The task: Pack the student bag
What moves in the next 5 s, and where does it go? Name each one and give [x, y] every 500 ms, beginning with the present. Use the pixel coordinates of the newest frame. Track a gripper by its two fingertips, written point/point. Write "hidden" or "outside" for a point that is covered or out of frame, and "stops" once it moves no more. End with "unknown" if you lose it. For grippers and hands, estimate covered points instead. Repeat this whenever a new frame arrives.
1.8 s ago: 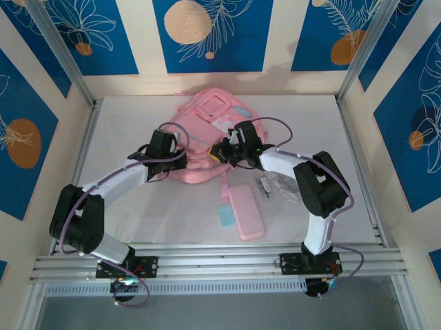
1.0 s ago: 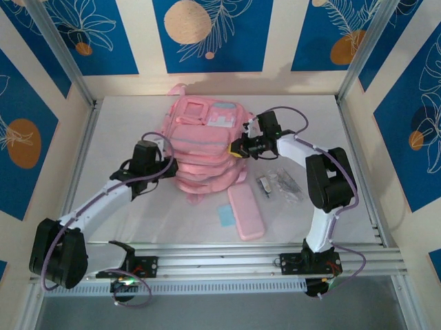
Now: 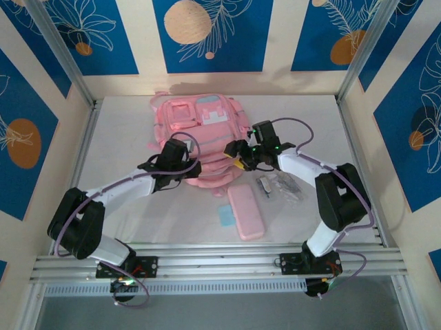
pink pencil case: [246, 212] [246, 212] [246, 212] [246, 212] [246, 212] [246, 212] [246, 212] [247, 208] [250, 203] [252, 197] [264, 182]
robot's left gripper: [200, 167]/[200, 167] [198, 168]/[198, 168] [179, 163]/[179, 163] [171, 153]/[171, 153] [161, 142]/[164, 142] [148, 145]/[170, 139] [169, 156]/[190, 152] [176, 160]/[196, 155] [180, 164]/[199, 158] [181, 163]/[201, 158] [201, 142]/[220, 150]
robot's right gripper: [225, 153]/[234, 162] [227, 156]/[228, 156] [234, 150]/[234, 150] [231, 147]/[231, 147] [226, 145]/[226, 145] [214, 145]/[231, 150] [225, 194]/[249, 193] [237, 219]/[261, 214] [234, 221]/[258, 215] [238, 217]/[259, 213] [260, 183]/[280, 189]

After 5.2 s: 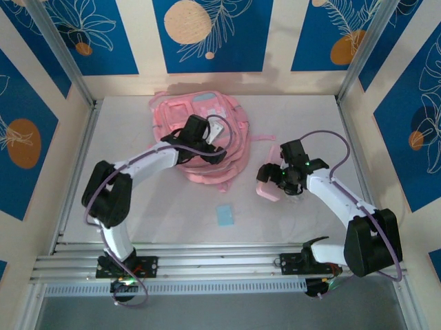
pink pencil case: [272, 173] [270, 170] [265, 159] [249, 148] [225, 140] [209, 143] [199, 141] [198, 142] [199, 144] stops
robot's left gripper: [206, 140]/[223, 153] [213, 148]/[217, 153] [215, 141]/[216, 141] [212, 127]/[212, 127] [212, 121]/[212, 121] [211, 122]/[211, 121] [208, 120]/[209, 120] [205, 121]/[205, 121] [205, 124]/[205, 123] [206, 126]/[206, 126] [204, 129]/[205, 129]
robot's right gripper: [262, 178]/[281, 185] [259, 174]/[278, 181] [257, 168]/[276, 176] [232, 143]/[249, 150] [211, 139]/[230, 147] [215, 141]/[225, 146] [196, 142]/[204, 146] [203, 135]/[211, 140] [238, 143]/[254, 148] [283, 173]/[303, 185] [287, 170]/[305, 183]

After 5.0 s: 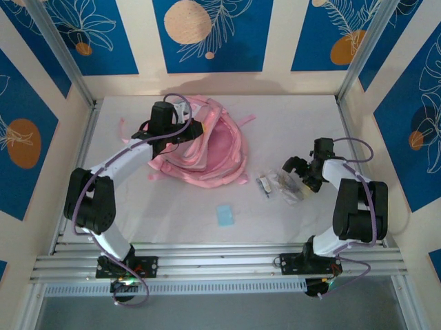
clear plastic stationery pouch: [285, 186] [277, 186] [277, 186] [278, 186] [278, 185] [278, 184] [286, 174] [267, 161] [236, 144] hidden hidden
robot's right gripper: [287, 170]/[305, 183] [271, 185]/[289, 197] [271, 191]/[292, 200] [278, 196]/[291, 201] [279, 197]/[286, 199] [279, 196]/[283, 198] [283, 191]/[283, 191] [279, 179]/[279, 179] [236, 160]/[237, 160] [202, 144]/[202, 144] [200, 142]/[207, 146]

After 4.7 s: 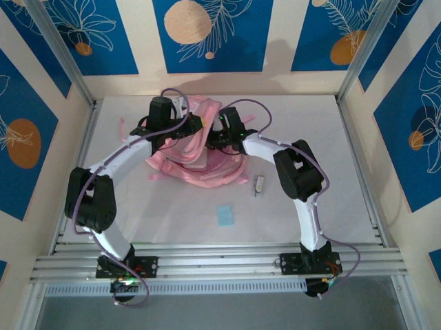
pink backpack: [198, 142] [197, 141] [196, 141] [196, 141] [195, 141] [198, 140] [206, 142] stops
robot's left gripper: [204, 123]/[204, 123] [204, 122]/[205, 122] [194, 130]/[205, 125] [158, 157]/[170, 149] [165, 151]/[166, 150] [176, 154]/[176, 153] [187, 156]/[187, 155] [187, 154]/[188, 154] stops
robot's right gripper: [193, 141]/[195, 142] [209, 141]/[217, 145] [223, 153]/[242, 160] [218, 164]/[236, 169] [210, 168]/[227, 172] [227, 150]/[241, 155] [217, 161]/[229, 162] [192, 171]/[199, 173] [187, 171]/[194, 172] [193, 167]/[196, 167] [197, 167]/[198, 167]

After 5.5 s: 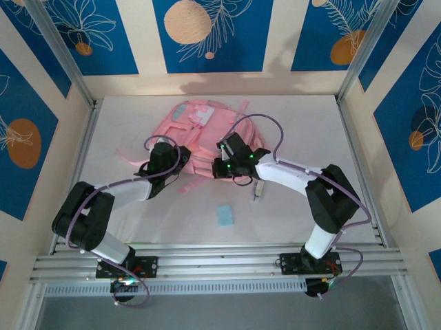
pink backpack: [207, 141] [204, 136] [206, 135] [208, 137] [209, 138] [209, 138] [209, 138] [209, 137] [201, 136] stops
robot's left gripper: [187, 150]/[188, 150] [181, 142]/[181, 142] [183, 143]/[184, 143] [188, 145]/[188, 145] [188, 147]/[188, 146] [185, 146]/[185, 146] [185, 144]/[186, 144] [173, 145]/[185, 135] [192, 172]/[202, 162] [198, 163]/[198, 163] [201, 166]/[201, 166]
robot's right gripper: [216, 171]/[216, 171] [239, 176]/[239, 176] [219, 174]/[227, 174] [206, 166]/[215, 168] [213, 170]/[214, 170] [221, 171]/[221, 171] [237, 168]/[237, 168] [228, 170]/[228, 170] [213, 171]/[213, 171] [210, 171]/[211, 171] [231, 165]/[231, 165]

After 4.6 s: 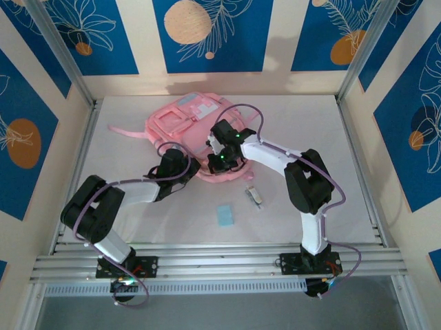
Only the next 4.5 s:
pink backpack: [200, 136] [200, 136] [201, 138] [206, 136] [210, 135] stops
robot's left gripper: [198, 163]/[198, 163] [198, 167]/[198, 167] [181, 162]/[181, 162] [162, 145]/[171, 138] [175, 170]/[183, 162] [183, 167]/[183, 167] stops
robot's right gripper: [213, 171]/[213, 171] [239, 160]/[239, 160] [244, 157]/[244, 157] [216, 170]/[216, 170] [204, 172]/[204, 172] [220, 172]/[220, 171] [244, 148]/[244, 148] [247, 143]/[247, 143] [248, 139]/[248, 139] [239, 135]/[251, 134]

